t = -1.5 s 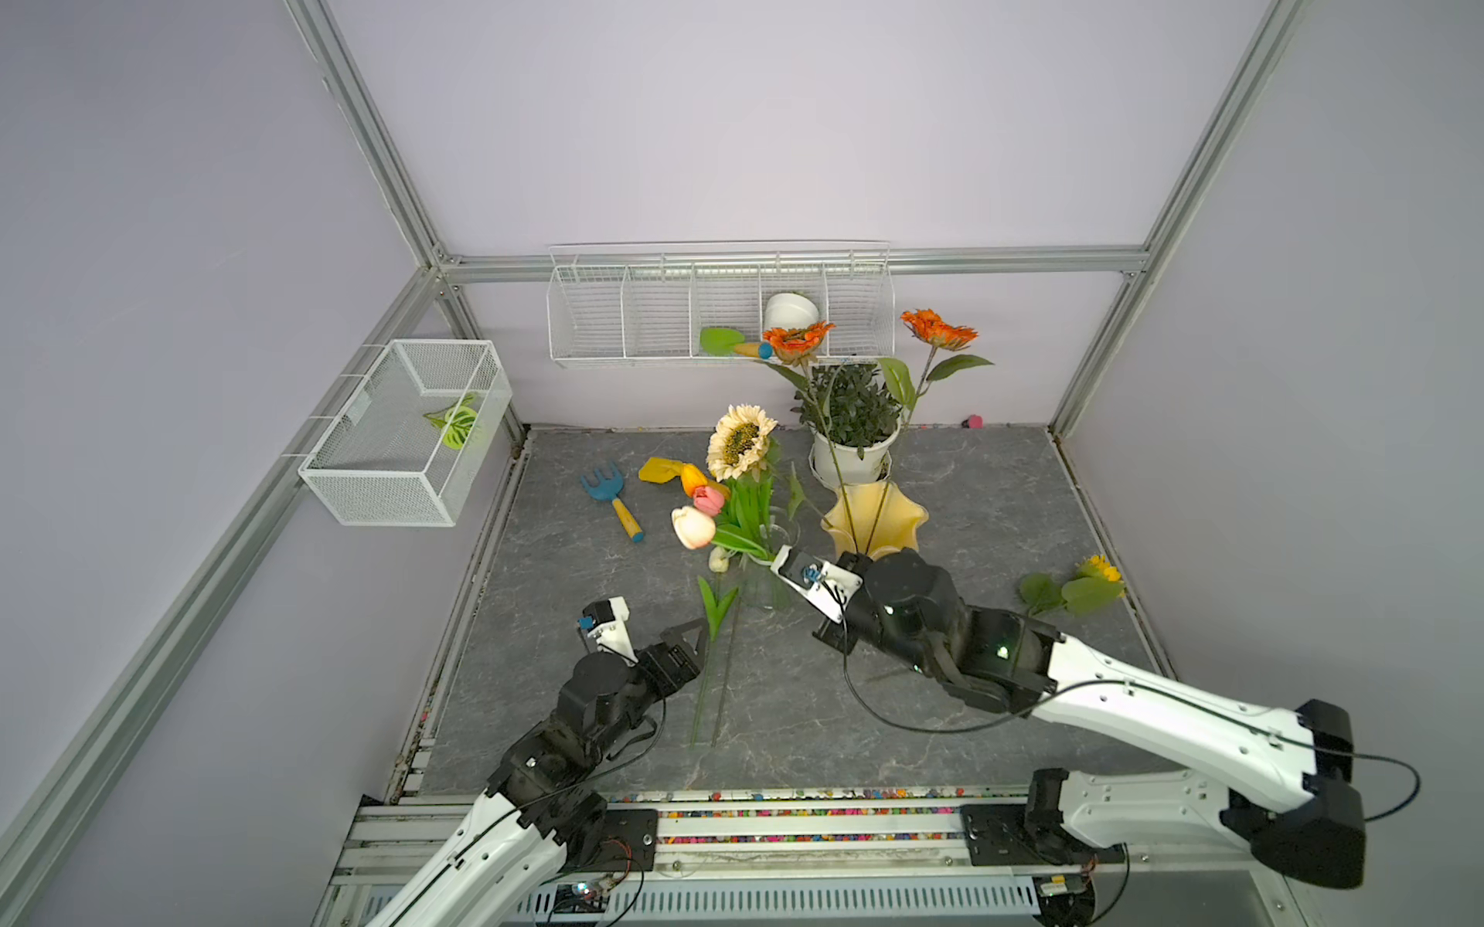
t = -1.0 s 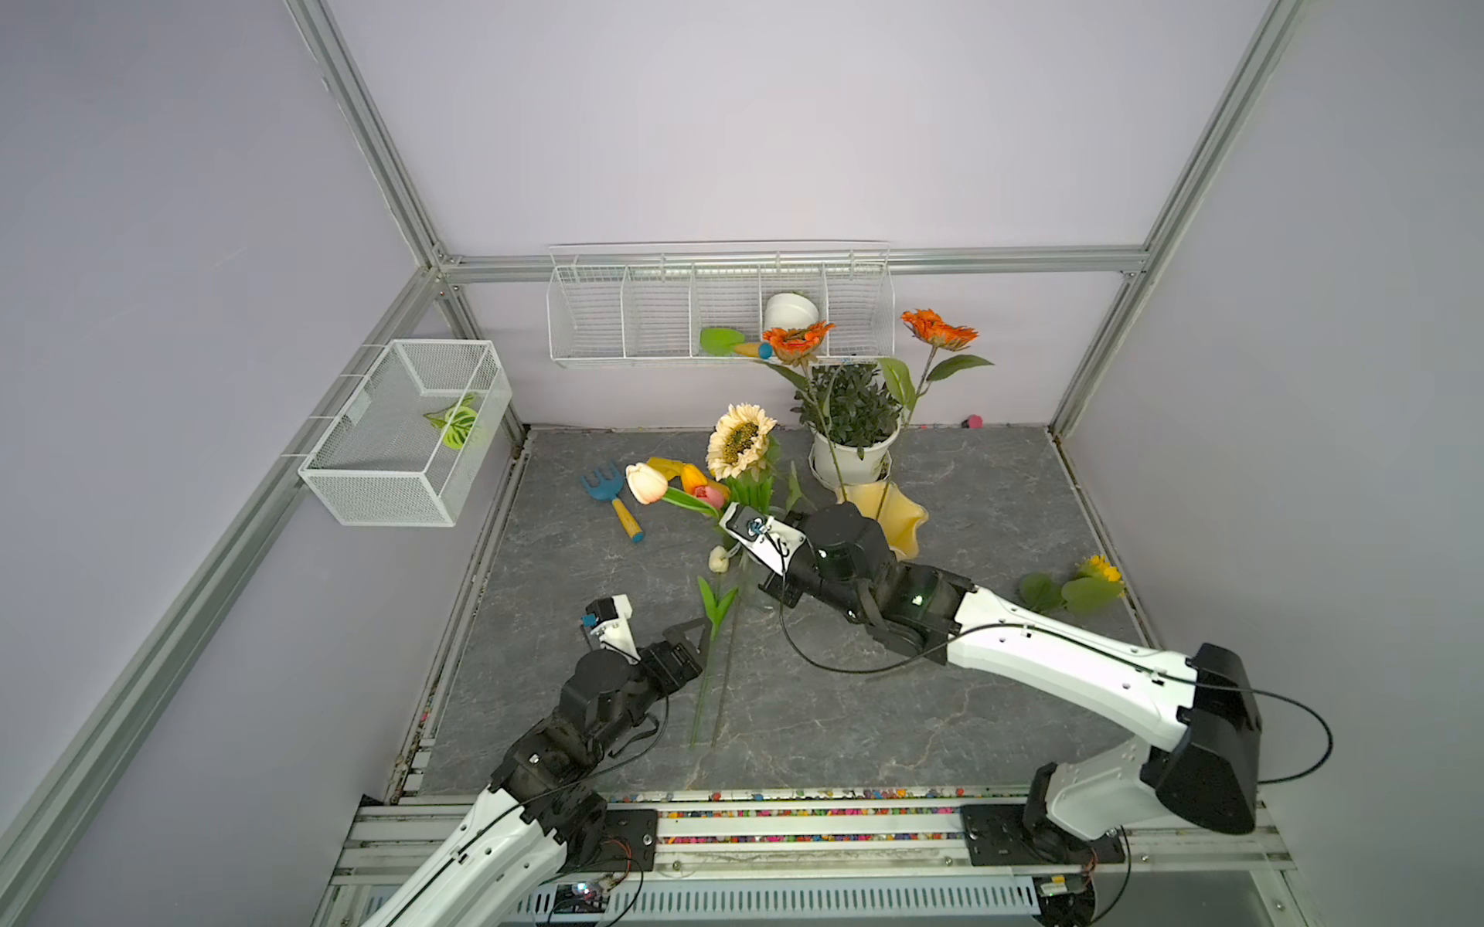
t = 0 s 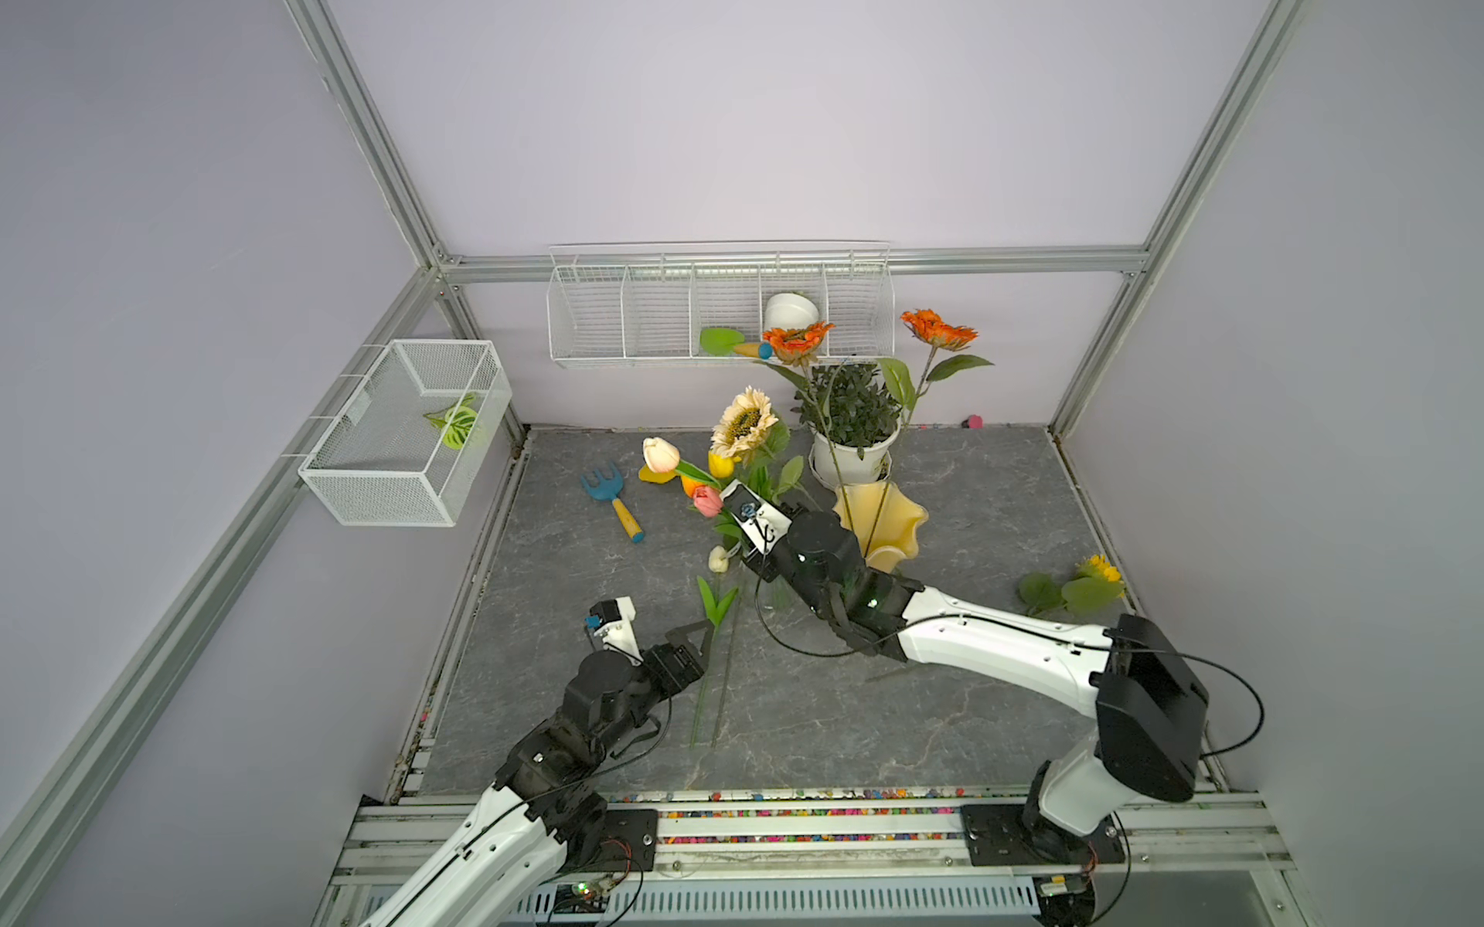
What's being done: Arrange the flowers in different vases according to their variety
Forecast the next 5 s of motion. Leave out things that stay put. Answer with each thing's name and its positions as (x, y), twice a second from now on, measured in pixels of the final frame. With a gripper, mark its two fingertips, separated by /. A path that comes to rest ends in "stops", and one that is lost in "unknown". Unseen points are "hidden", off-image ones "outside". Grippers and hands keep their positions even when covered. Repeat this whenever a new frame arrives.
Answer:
pale peach tulip: (696, 480) (717, 509) (738, 539) (742, 545) (742, 545) (742, 545) (742, 545) (742, 545) (742, 545) (742, 545) hidden
white tulip: (712, 621) (712, 621) (712, 621) (712, 621) (712, 621) (703, 620) (682, 618) (661, 616) (652, 568) (735, 522) (784, 490)
robot's left gripper: (672, 647)/(710, 624) (673, 648)/(710, 626) (682, 684)/(720, 662) (677, 662)/(715, 649) (675, 664)/(713, 658) (697, 636)/(722, 634) (706, 630)/(709, 630) (666, 633)/(670, 632) (663, 591)/(666, 591) (726, 555)/(730, 557) (795, 515)/(799, 518)
robot's right gripper: (743, 502)/(755, 491) (748, 509)/(775, 487) (778, 552)/(808, 523) (845, 586)/(869, 566) (871, 593)/(893, 577) (893, 595)/(912, 584) (933, 595)/(956, 587) (961, 588)/(986, 587) stops

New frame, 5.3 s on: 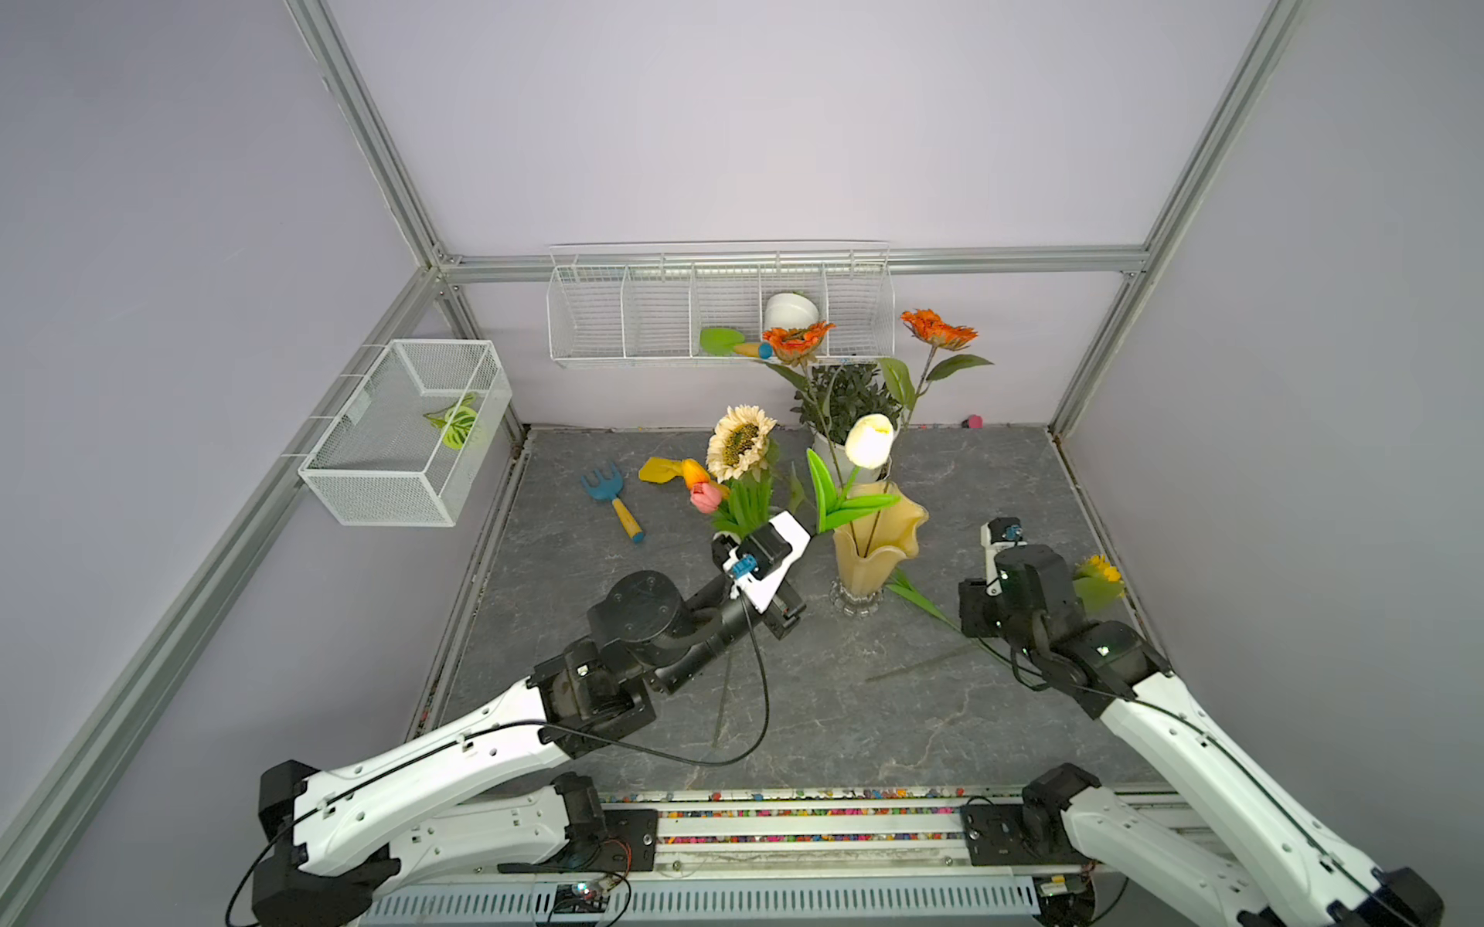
white tulip: (839, 498) (863, 526) (865, 513) (863, 506) (848, 505) (835, 494) (821, 475) (825, 498) (800, 518) (793, 525) (792, 528)
robot's left gripper: (825, 526)/(828, 530) (845, 535)/(848, 539) (853, 518)/(856, 521) (853, 506)/(856, 509) (832, 513)/(835, 516) (823, 506)/(827, 509) (816, 493)/(819, 495) (793, 488)/(826, 506) (781, 481)/(843, 520) (784, 496)/(848, 545) (790, 489)/(852, 572)

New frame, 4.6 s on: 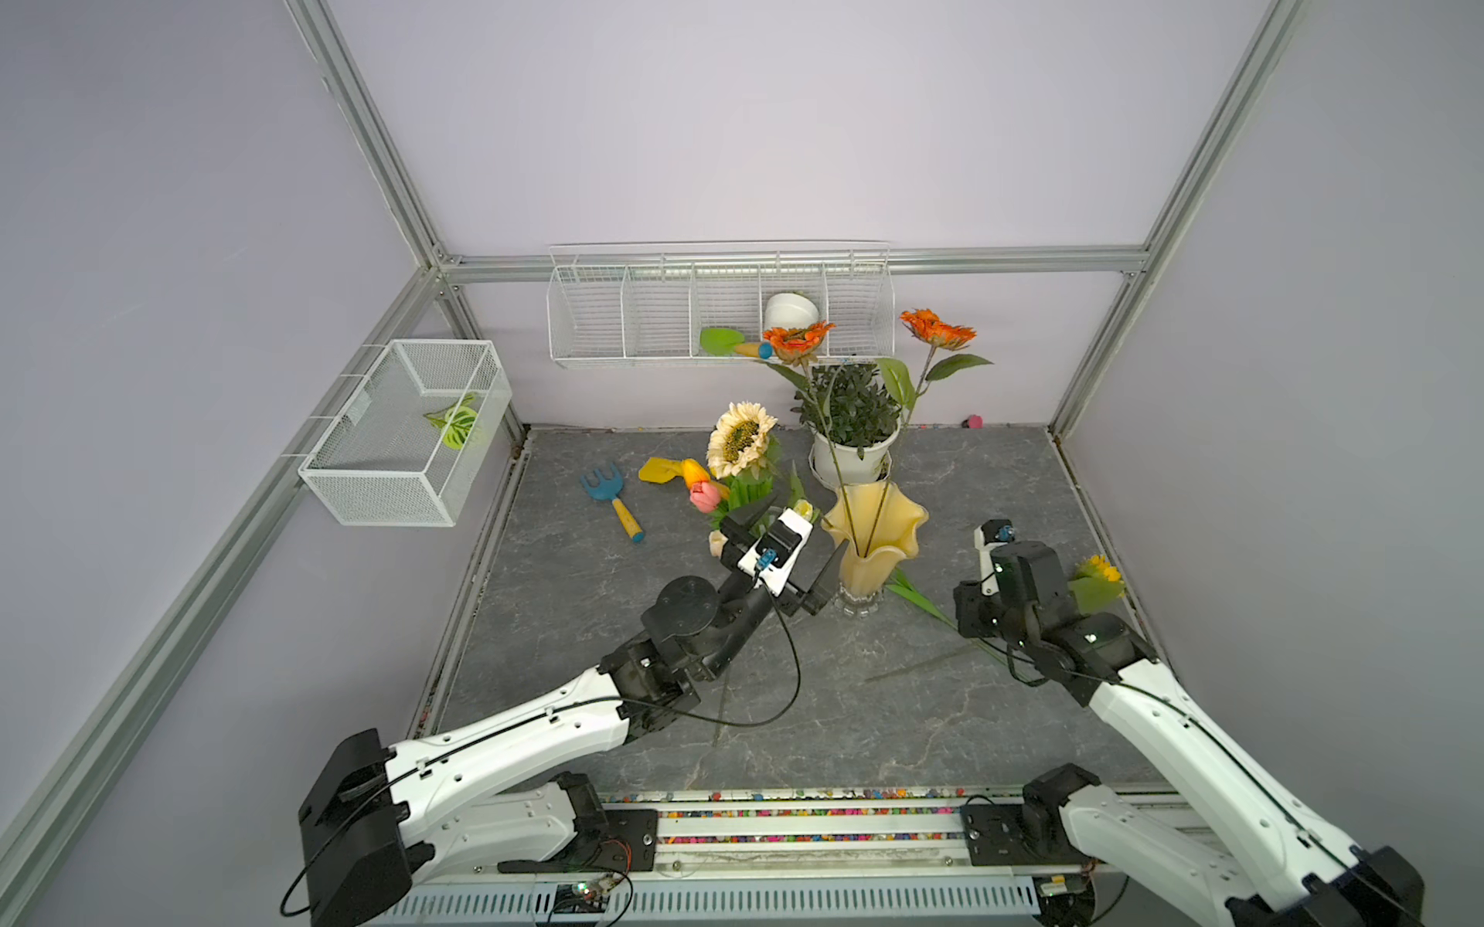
yellow sunflower: (1048, 603) (1048, 603) (1048, 603) (1045, 602) (1026, 598) (1030, 547) (1050, 409) (992, 303) (921, 312) (896, 371) (893, 406)
robot's left gripper: (779, 491)/(845, 542) (779, 486)/(841, 576) (761, 520)/(818, 597) (791, 565)/(837, 640) (780, 568)/(826, 643) (774, 567)/(821, 641) (707, 561)/(767, 613) (686, 591)/(741, 631) (707, 623)/(760, 650) (700, 628)/(755, 643) (690, 642)/(746, 647)
robot's right gripper: (955, 592)/(979, 592) (945, 618)/(973, 626) (991, 627)/(1019, 647) (992, 624)/(1016, 647) (1004, 614)/(1007, 618) (1010, 599)/(1011, 601) (1036, 469)/(1038, 470) (981, 362)/(984, 362) (931, 328)/(934, 327) (878, 423)/(910, 419) (908, 459)/(952, 449)

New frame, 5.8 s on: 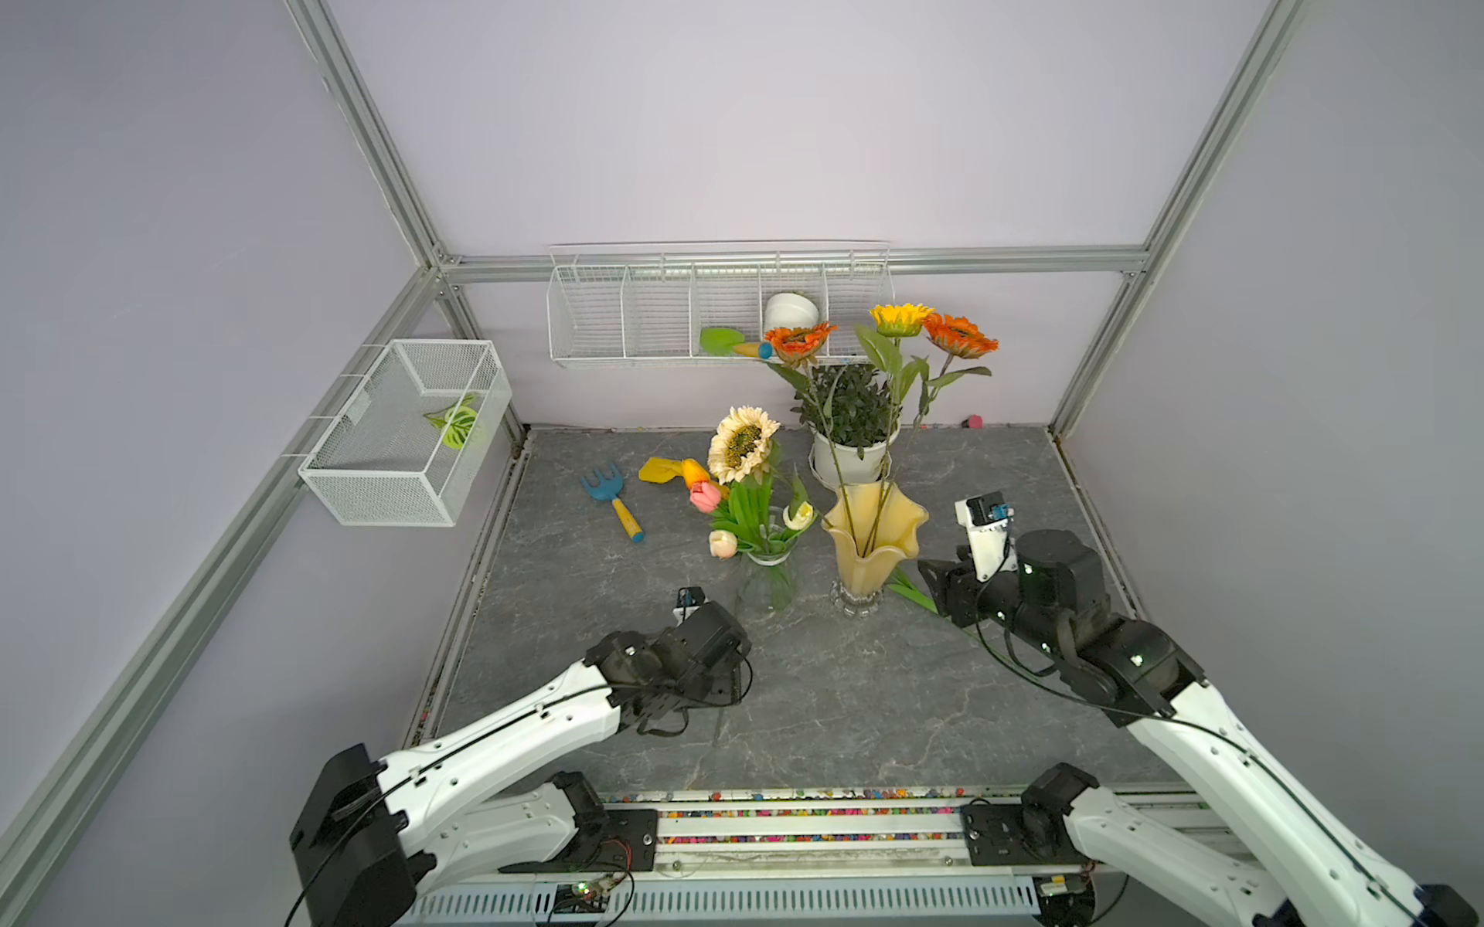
yellow sunflower: (735, 603) (735, 603) (735, 603) (735, 603) (735, 603) (733, 600) (724, 591) (700, 561) (662, 486) (608, 341) (726, 176)
robot's left gripper: (689, 680)/(736, 677) (705, 656)/(745, 662) (717, 644)/(750, 649) (723, 636)/(749, 639) (719, 633)/(738, 633) (722, 622)/(733, 622) (725, 616)/(727, 616) (715, 636)/(718, 636) (658, 602)/(661, 602) (576, 520)/(579, 519) (736, 370)/(740, 371)
robot's right gripper: (921, 562)/(958, 552) (924, 571)/(961, 560) (927, 574)/(964, 564) (929, 575)/(965, 565) (929, 575)/(965, 565) (930, 577)/(966, 567) (930, 578)/(966, 568) (935, 581)/(971, 571) (939, 583)/(974, 574) stops

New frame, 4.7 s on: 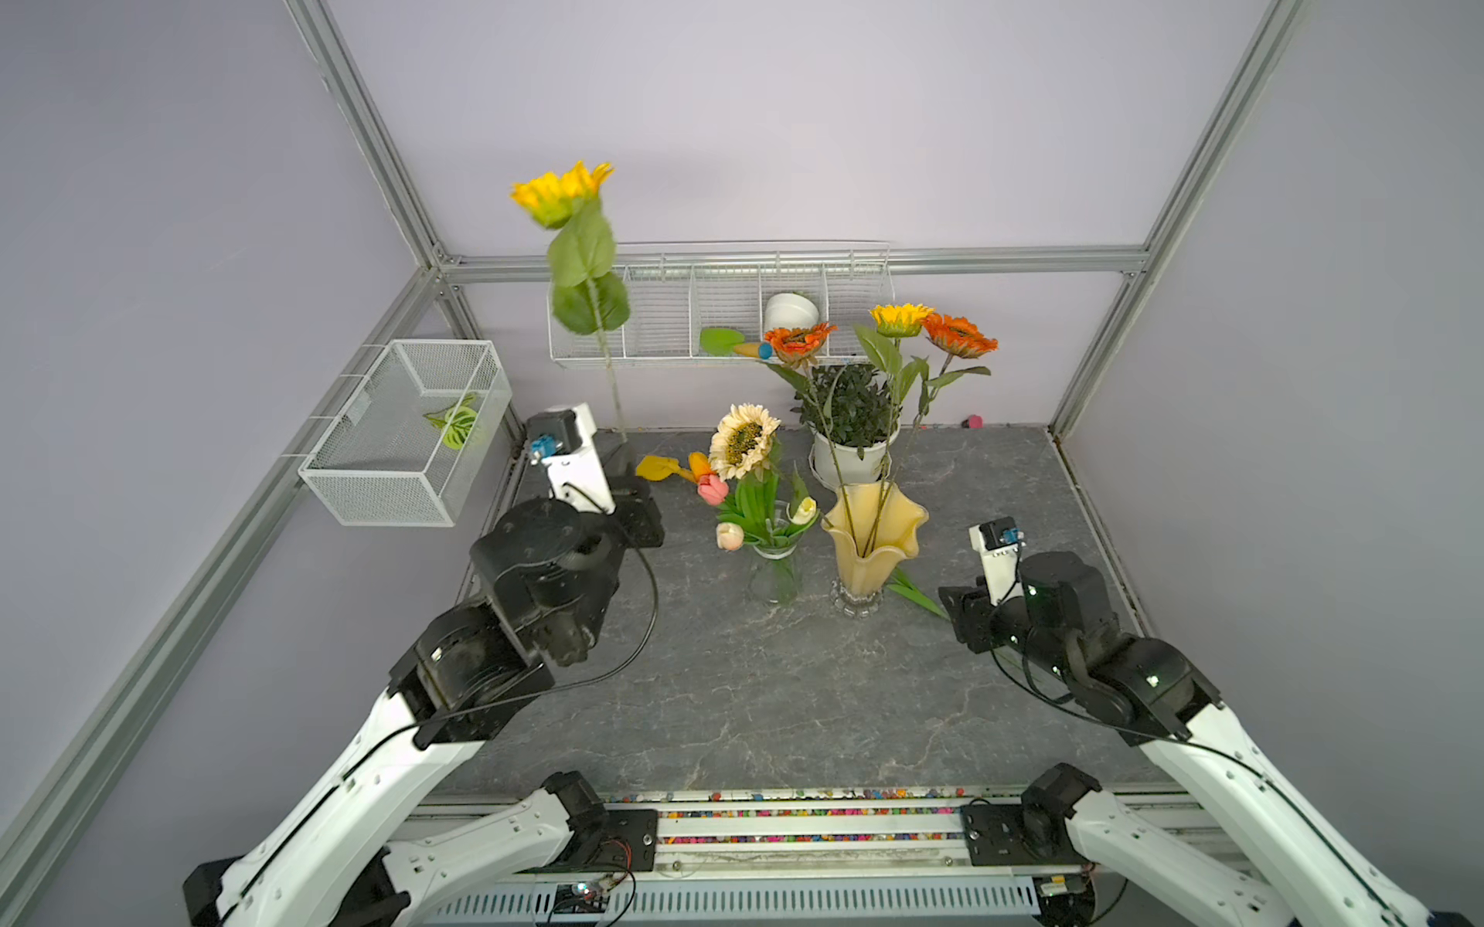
yellow sunflower: (587, 283) (819, 104) (1094, 151) (1017, 224) (980, 279) (944, 310) (910, 362) (883, 395) stops
robot's left gripper: (625, 449)/(629, 449) (789, 309)/(793, 311) (974, 339)/(978, 342) (951, 349)/(954, 351) (953, 420)/(956, 421) (921, 424)/(924, 425) (888, 438)/(961, 462) (916, 425)/(1004, 471) (837, 443)/(923, 506) (650, 461)/(729, 517) (644, 492)/(722, 546)
robot's right gripper: (941, 590)/(977, 582) (944, 590)/(980, 584) (965, 597)/(1004, 596) (988, 610)/(1024, 621) (976, 612)/(1010, 623) (972, 610)/(1007, 620) (971, 609)/(1008, 621) (958, 615)/(995, 626) (938, 612)/(975, 615) (938, 619)/(973, 613) (935, 616)/(949, 611)

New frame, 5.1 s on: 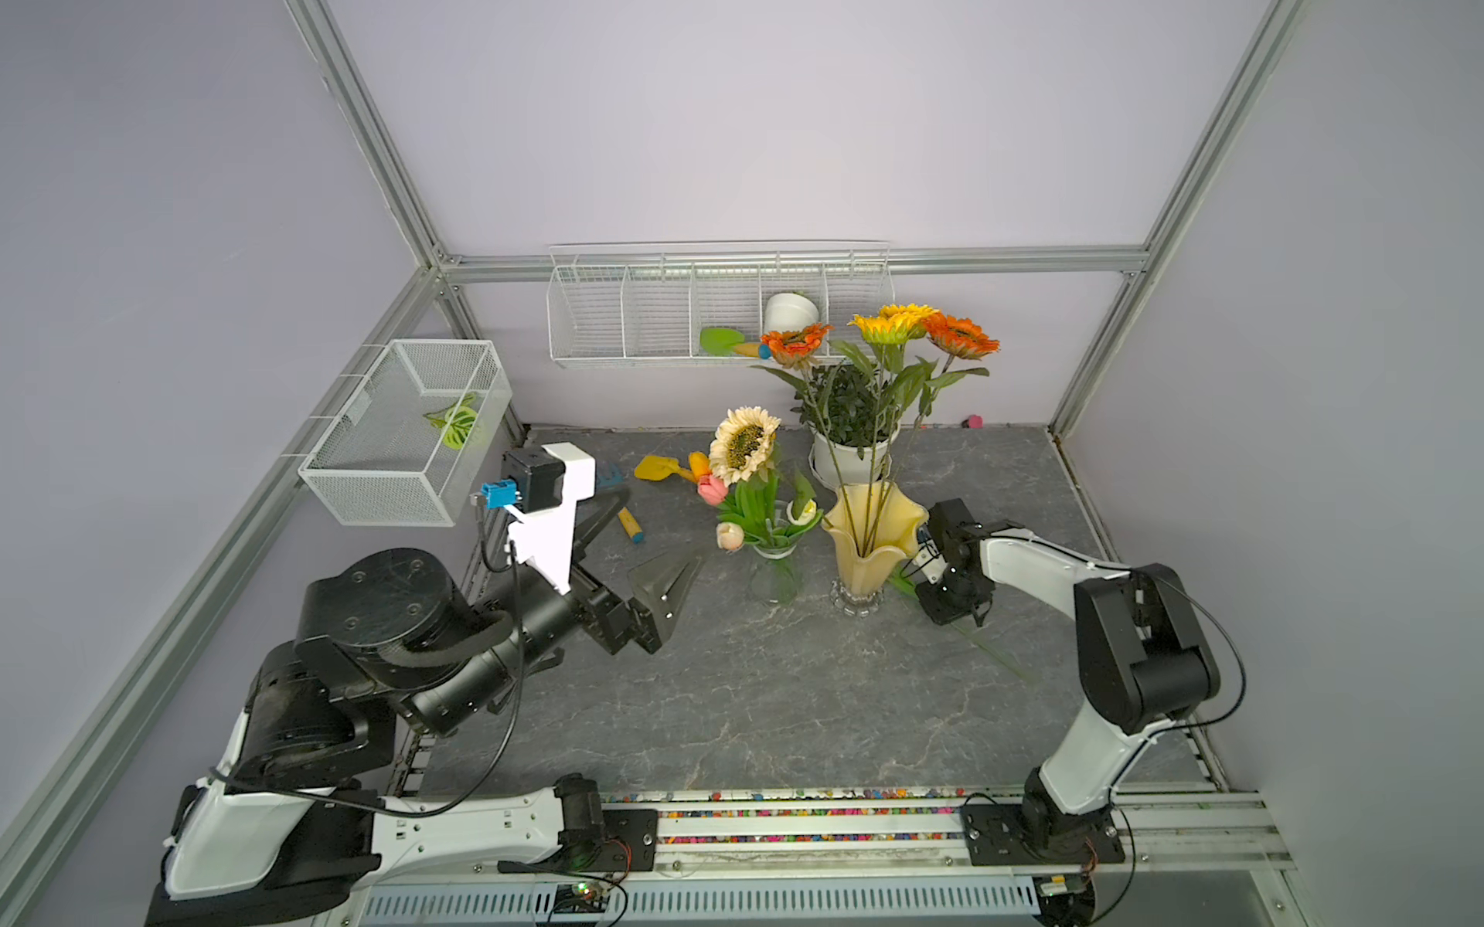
yellow tulip: (925, 605) (937, 605) (1004, 498) (913, 486) (771, 545) (728, 536) (728, 527) (728, 517) (730, 511) (740, 519) (749, 547)
robot's left gripper: (635, 490)/(714, 543) (631, 498)/(709, 551) (620, 535)/(692, 587) (617, 534)/(687, 589) (609, 534)/(677, 592) (595, 530)/(661, 594) (595, 526)/(662, 593) (594, 525)/(662, 592) (604, 521)/(673, 589) (610, 519)/(680, 588) (619, 519)/(689, 589)
robot's right gripper: (934, 614)/(943, 610) (939, 611)/(940, 610) (1008, 536)/(1010, 536) (928, 508)/(930, 507) (780, 559)/(782, 557) (739, 526)/(741, 524) (738, 505)/(740, 504) (736, 510)/(738, 508) (737, 506)/(738, 505) (752, 517)/(754, 516) (744, 527)/(782, 505)

